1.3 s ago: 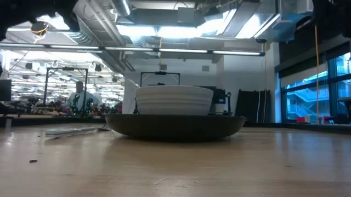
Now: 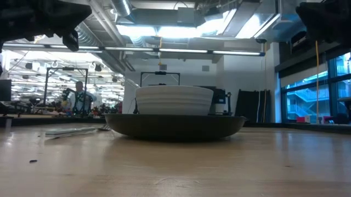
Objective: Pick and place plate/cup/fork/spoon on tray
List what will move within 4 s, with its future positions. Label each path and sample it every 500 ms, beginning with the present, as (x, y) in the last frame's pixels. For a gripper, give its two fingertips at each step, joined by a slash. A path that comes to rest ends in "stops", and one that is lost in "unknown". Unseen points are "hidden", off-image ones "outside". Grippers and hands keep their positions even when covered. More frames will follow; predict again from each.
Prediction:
robot's left gripper: (90, 10)/(90, 9) (88, 10)/(87, 9) outside stops

